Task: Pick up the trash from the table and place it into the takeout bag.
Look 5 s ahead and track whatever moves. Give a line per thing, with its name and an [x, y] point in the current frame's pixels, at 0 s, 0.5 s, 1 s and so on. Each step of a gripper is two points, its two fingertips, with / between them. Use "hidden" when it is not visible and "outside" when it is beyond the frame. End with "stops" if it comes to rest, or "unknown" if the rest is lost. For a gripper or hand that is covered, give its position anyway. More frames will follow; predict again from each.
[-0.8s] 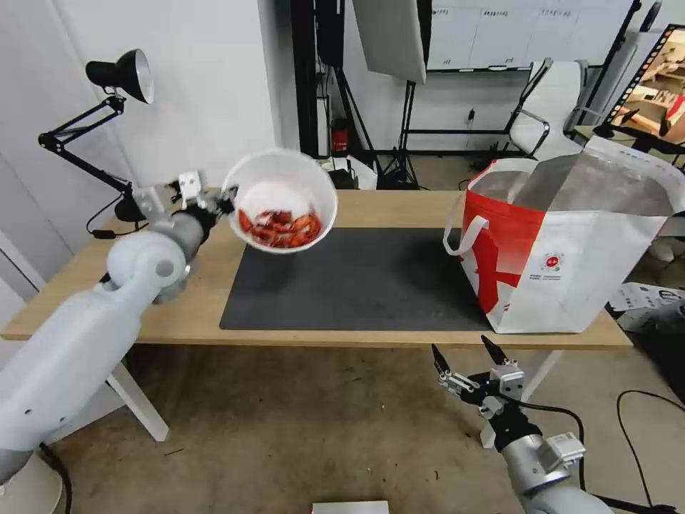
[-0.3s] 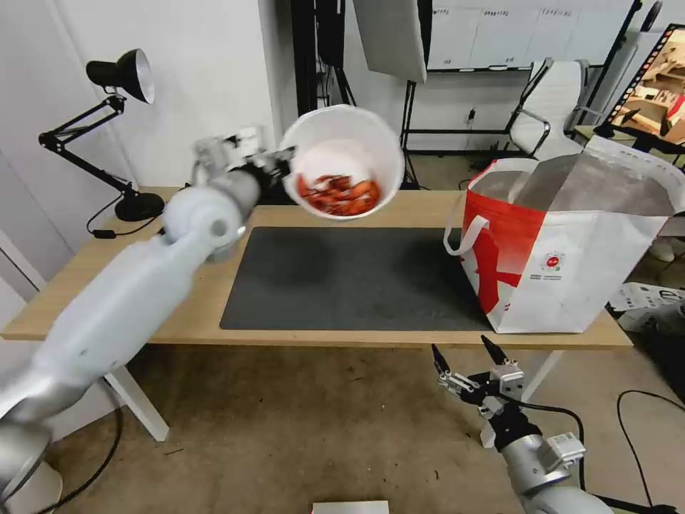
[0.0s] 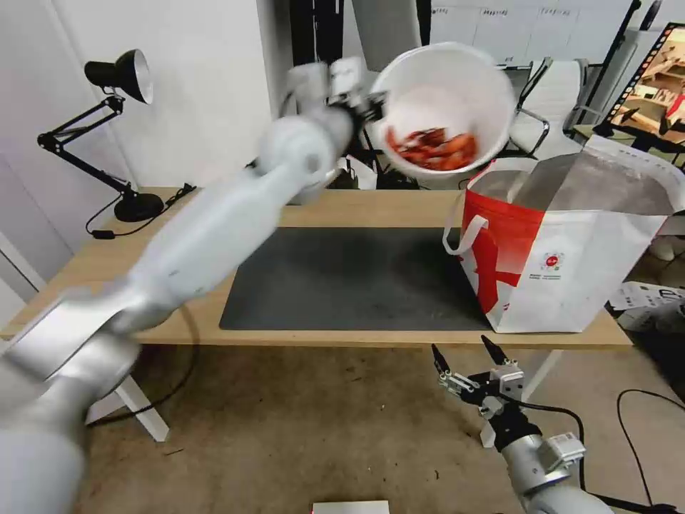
white plastic bowl with crayfish shells: [443, 111] [550, 115] [557, 166] [559, 217] [541, 245] [533, 241] stops
robot's left gripper: [396, 87]/[396, 87] [489, 95]/[489, 95] [510, 140]/[511, 140] [506, 180]/[511, 181] [494, 177]/[526, 186] [414, 151]/[468, 163] [322, 174]/[374, 186] [243, 221]/[298, 234] [198, 248]/[258, 260] [201, 310]/[257, 318] [211, 331]/[263, 338]

